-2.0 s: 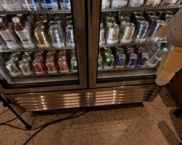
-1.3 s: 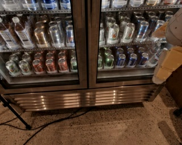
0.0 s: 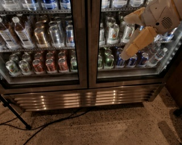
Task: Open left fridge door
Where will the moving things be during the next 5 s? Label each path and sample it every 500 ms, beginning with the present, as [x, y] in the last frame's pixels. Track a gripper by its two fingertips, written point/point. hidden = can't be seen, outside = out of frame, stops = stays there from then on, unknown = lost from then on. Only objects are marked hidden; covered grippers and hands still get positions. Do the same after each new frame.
robot gripper: [124, 19]/[123, 58] [114, 17]/[110, 55] [100, 13]/[93, 50] [97, 12]/[90, 48] [88, 9]/[80, 45] [85, 7]/[76, 40] [82, 8]/[74, 33] [83, 8]/[75, 32] [83, 10]/[76, 32] [83, 12]/[77, 33] [83, 14]/[77, 33]

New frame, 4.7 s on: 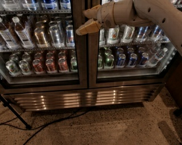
robot gripper: [83, 12]/[77, 33] [83, 14]/[77, 33] [83, 16]/[77, 34] [83, 15]/[78, 34] [82, 13]/[77, 31] [82, 12]/[77, 31] [82, 9]/[77, 29] [82, 5]/[76, 25] [82, 5]/[76, 25] [82, 6]/[76, 26] [82, 6]/[76, 27]

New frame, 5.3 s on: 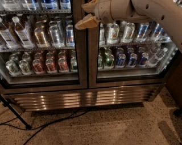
robot gripper: [82, 6]/[76, 27] [82, 5]/[76, 26] [82, 3]/[76, 25] [82, 3]/[76, 24] [82, 3]/[76, 26] [82, 4]/[76, 28] [82, 3]/[76, 33] [82, 2]/[77, 35] [82, 1]/[76, 35] [82, 1]/[76, 35] [82, 2]/[75, 31]

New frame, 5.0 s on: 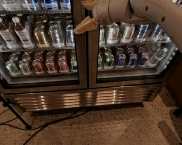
robot gripper: [82, 2]/[75, 31] [82, 3]/[74, 28] [81, 3]/[74, 28] [81, 3]/[74, 27] [81, 3]/[75, 24] [81, 3]/[76, 18] [81, 3]/[78, 9] [81, 3]/[78, 9] [81, 4]/[77, 10] [80, 4]/[76, 11] [80, 5]/[75, 13]

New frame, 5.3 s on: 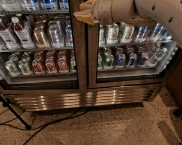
steel-framed glass fridge door: [42, 47] [42, 48] [42, 48] [42, 49] [42, 49] [41, 50] [41, 51] stops
robot gripper: [79, 6]/[74, 14] [79, 7]/[74, 15] [78, 8]/[72, 17] [78, 9]/[72, 17] [77, 10]/[71, 18] [75, 12]/[68, 21] [74, 13]/[67, 22] [73, 14]/[66, 23] [72, 15]/[64, 24] [71, 16]/[63, 24] [71, 16]/[63, 25]

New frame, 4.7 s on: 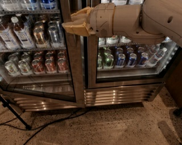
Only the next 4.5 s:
robot gripper: [70, 16]/[63, 25] [71, 16]/[63, 25] [71, 16]/[63, 25] [72, 14]/[64, 29] [73, 8]/[63, 43] [82, 0]/[70, 43] [101, 0]/[87, 36] [118, 0]/[105, 25] [111, 0]/[100, 11] [110, 0]/[104, 3]

